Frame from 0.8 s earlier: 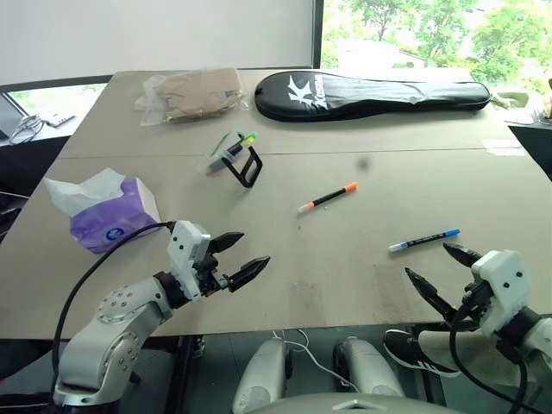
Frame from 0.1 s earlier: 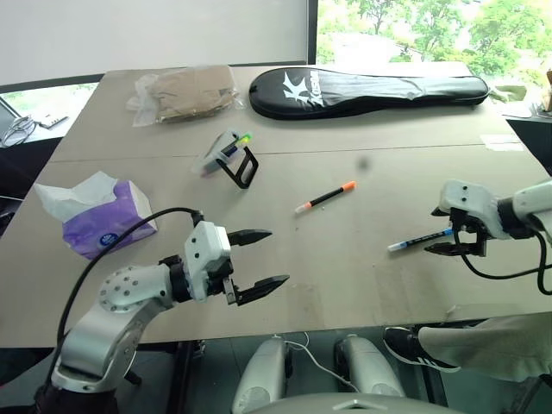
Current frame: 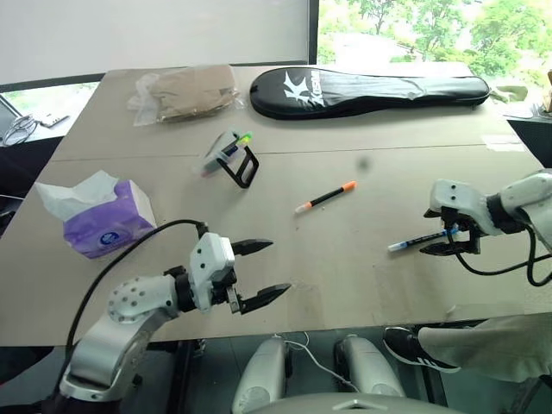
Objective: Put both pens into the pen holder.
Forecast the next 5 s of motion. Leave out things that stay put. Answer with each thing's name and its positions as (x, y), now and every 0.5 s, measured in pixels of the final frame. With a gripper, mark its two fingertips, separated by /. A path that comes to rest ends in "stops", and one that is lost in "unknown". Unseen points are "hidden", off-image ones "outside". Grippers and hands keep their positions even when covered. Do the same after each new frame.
black pen with blue cap: (423, 240) (422, 235) (366, 234) (321, 232) (296, 188) (271, 145) (248, 122) hidden hidden (229, 151) hidden
black pen with orange cap: (328, 197) (328, 197) (328, 197) (328, 197) (328, 197) (328, 197) (328, 197) (328, 197) (328, 197) (331, 196) (339, 163)
left gripper: (273, 242)/(291, 285) (269, 251)/(287, 293) (288, 213)/(308, 233) (301, 185)/(321, 187) (289, 143)/(305, 147) (276, 100)/(289, 108) (266, 76)/(275, 84) (241, 93)/(263, 110) (306, 138)/(329, 157) (328, 183)/(340, 194) (337, 156)/(347, 163)
right gripper: (423, 216)/(419, 250) (412, 233)/(411, 239) (357, 227)/(355, 233) (312, 221)/(309, 228) (329, 200)/(321, 212) (345, 179)/(333, 196) (355, 163)/(342, 185) (358, 154)/(342, 178) (367, 169)/(351, 190) (394, 197)/(375, 214) (397, 197)/(375, 214)

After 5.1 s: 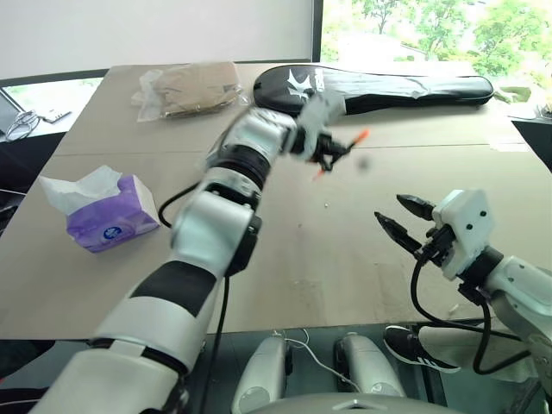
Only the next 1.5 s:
black pen with orange cap: (341, 155) (278, 81) (268, 112) (258, 123)
left gripper: (338, 147)/(348, 153) (284, 69)/(291, 73) (274, 102)/(281, 106) (256, 103)/(269, 120)
right gripper: (397, 196)/(374, 212) (372, 166)/(352, 185) (369, 173)/(351, 194) (370, 170)/(351, 193)

